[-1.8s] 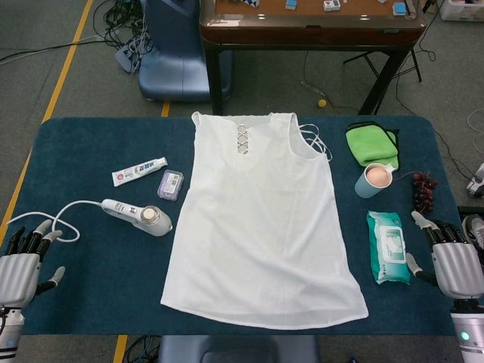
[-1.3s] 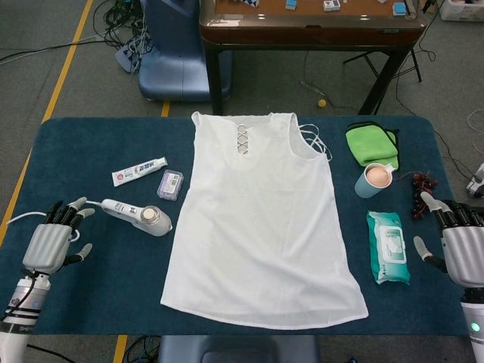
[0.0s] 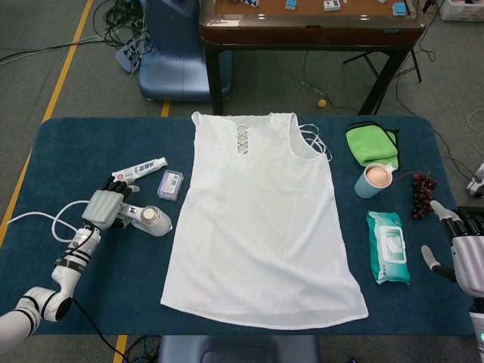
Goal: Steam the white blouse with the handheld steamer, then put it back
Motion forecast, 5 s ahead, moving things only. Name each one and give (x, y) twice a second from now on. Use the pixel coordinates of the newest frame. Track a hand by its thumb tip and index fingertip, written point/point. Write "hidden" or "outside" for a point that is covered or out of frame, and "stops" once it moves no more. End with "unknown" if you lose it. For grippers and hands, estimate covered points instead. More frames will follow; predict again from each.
white handheld steamer: (139, 217) (141, 217) (144, 217) (146, 217) (144, 216) (139, 212) (147, 215) (176, 225) (203, 229) (212, 233) (217, 237)
left robot hand: (127, 222)/(139, 189) (130, 220)/(139, 198) (136, 220)/(140, 205) (139, 221)/(141, 207) (136, 219)/(137, 205) (130, 216)/(130, 201) (139, 219)/(137, 203) (165, 228)/(166, 212) (193, 232)/(193, 216) (204, 236)/(203, 220) (209, 239)/(209, 223)
right robot hand: (423, 247)/(432, 201) (427, 250)/(436, 204) (429, 251)/(439, 206) (429, 252)/(439, 208) (427, 252)/(436, 207) (420, 250)/(428, 206) (402, 253)/(402, 211) (358, 276)/(346, 234) (304, 312)/(286, 267) (296, 303)/(278, 266) (294, 291)/(275, 264)

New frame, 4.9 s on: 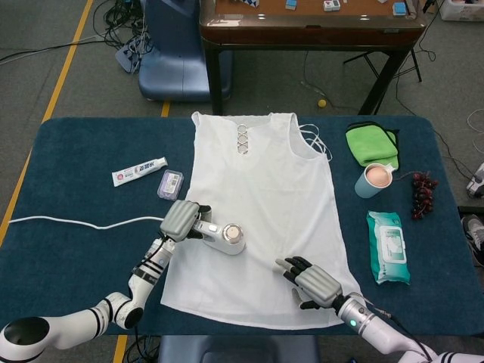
white handheld steamer: (215, 235) (223, 242) (216, 232) (197, 225) (195, 237) (181, 247) (171, 257) (178, 256) (194, 254) (192, 261) (183, 269)
left robot hand: (207, 237)/(206, 222) (216, 244)/(217, 229) (209, 234)/(210, 219) (190, 228)/(191, 213) (186, 240)/(188, 225) (171, 249)/(175, 233) (159, 259)/(163, 243) (166, 257)/(169, 240) (183, 255)/(184, 238) (182, 262)/(185, 246) (171, 270)/(176, 255)
right robot hand: (294, 290)/(276, 261) (293, 294)/(273, 273) (293, 295)/(273, 274) (292, 296)/(272, 275) (292, 298)/(271, 278) stops

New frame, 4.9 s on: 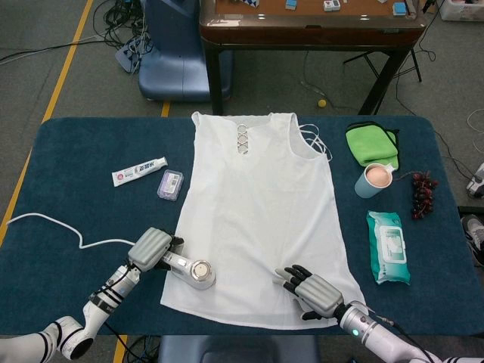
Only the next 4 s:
white handheld steamer: (185, 268) (172, 275) (155, 275) (138, 247) (132, 223) (135, 221) (134, 228) stops
left robot hand: (174, 268)/(178, 253) (160, 276)/(164, 260) (144, 278)/(147, 262) (127, 251)/(127, 234) (123, 228)/(121, 213) (129, 226)/(134, 193) (128, 235)/(127, 185) (119, 237)/(116, 188) (92, 256)/(82, 205)
right robot hand: (294, 299)/(273, 281) (293, 301)/(272, 282) (294, 301)/(273, 281) (296, 289)/(275, 265) (315, 263)/(299, 228) (332, 259)/(320, 220) (340, 255)/(329, 217) (355, 253)/(346, 215) (392, 252)/(387, 212)

